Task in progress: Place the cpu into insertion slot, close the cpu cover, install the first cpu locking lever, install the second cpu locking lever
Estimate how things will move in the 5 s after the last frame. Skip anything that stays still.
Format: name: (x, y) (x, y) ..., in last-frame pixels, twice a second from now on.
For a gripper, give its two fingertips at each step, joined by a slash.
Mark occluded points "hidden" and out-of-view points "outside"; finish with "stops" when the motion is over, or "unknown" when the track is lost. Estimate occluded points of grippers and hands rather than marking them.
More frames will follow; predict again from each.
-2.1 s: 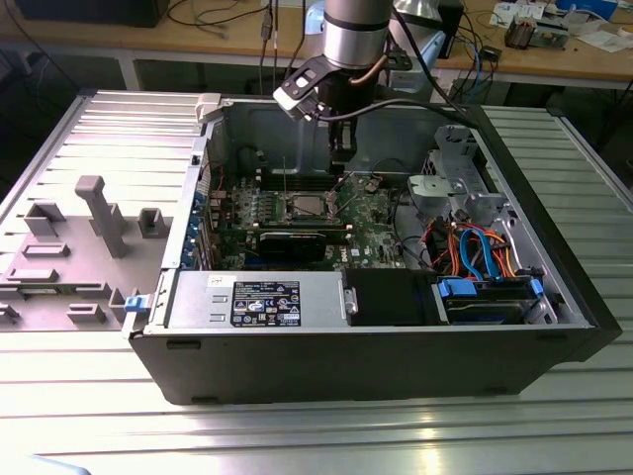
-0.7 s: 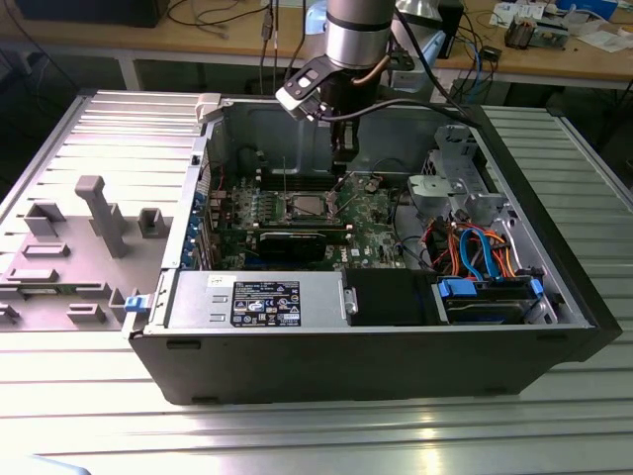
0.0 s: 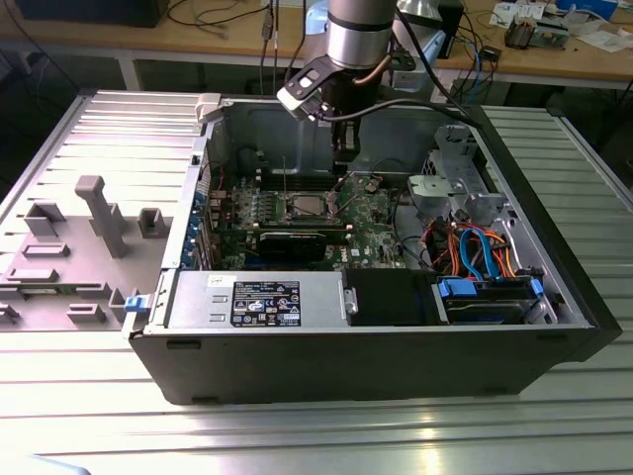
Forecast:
gripper: (338, 173)/(338, 173) (338, 173)/(338, 173) (339, 173)/(339, 173) (339, 173)/(339, 173) (339, 173)/(339, 173) (340, 174)/(340, 174) (341, 175)/(341, 174) (346, 175)/(346, 174) (353, 175)/(353, 175) (361, 177)/(361, 177) (367, 178)/(367, 178)

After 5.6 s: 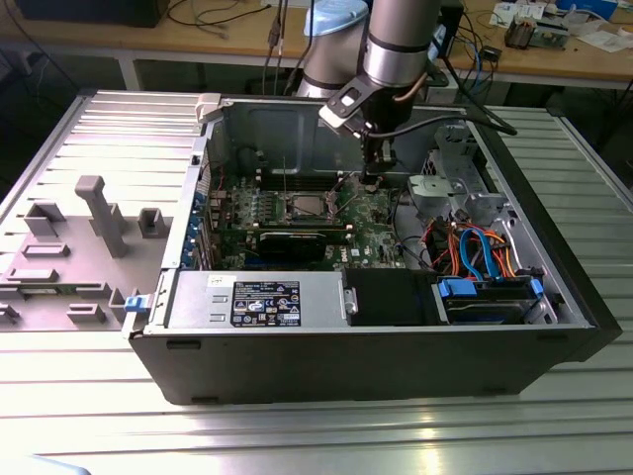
gripper: (367, 182)/(367, 182) (364, 182)/(364, 182) (364, 182)/(364, 182) (363, 182)/(363, 182) (362, 182)/(362, 182) (360, 182)/(360, 182) (358, 182)/(358, 182) (356, 182)/(356, 182) stops

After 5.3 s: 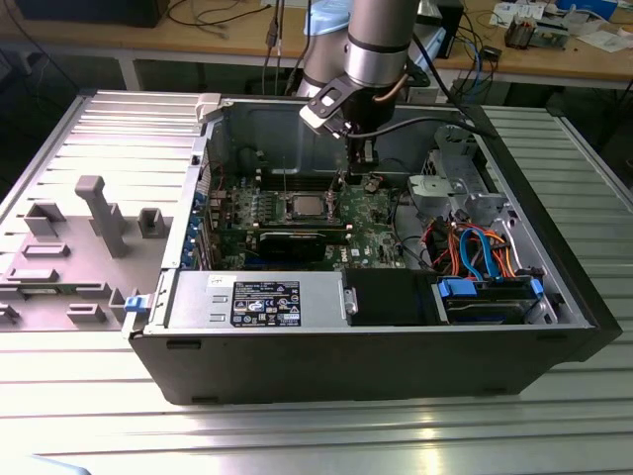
metal CPU cover: (331, 191) (330, 191) (330, 191) (322, 196) (309, 204) stops
gripper: (352, 183)/(352, 183) (350, 183)/(350, 183) (349, 183)/(349, 183) (346, 184)/(346, 183) (337, 185)/(337, 185) stops

